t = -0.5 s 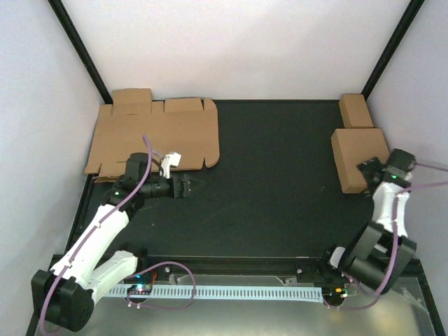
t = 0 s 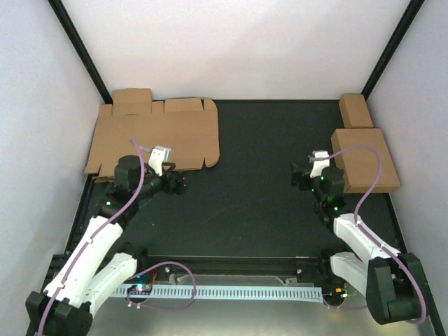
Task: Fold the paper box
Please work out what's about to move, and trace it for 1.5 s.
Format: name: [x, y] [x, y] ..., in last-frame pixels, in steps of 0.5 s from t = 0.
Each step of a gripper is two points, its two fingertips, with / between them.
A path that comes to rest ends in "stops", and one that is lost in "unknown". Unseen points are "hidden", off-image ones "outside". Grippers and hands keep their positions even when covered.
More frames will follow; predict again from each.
robot's left gripper: [175, 165]/[195, 172] [154, 166]/[180, 171] [145, 156]/[171, 160] [140, 153]/[166, 157]
robot's right gripper: [292, 165]/[318, 162] [293, 162]/[318, 157] [297, 149]/[321, 143] [301, 155]/[326, 151]

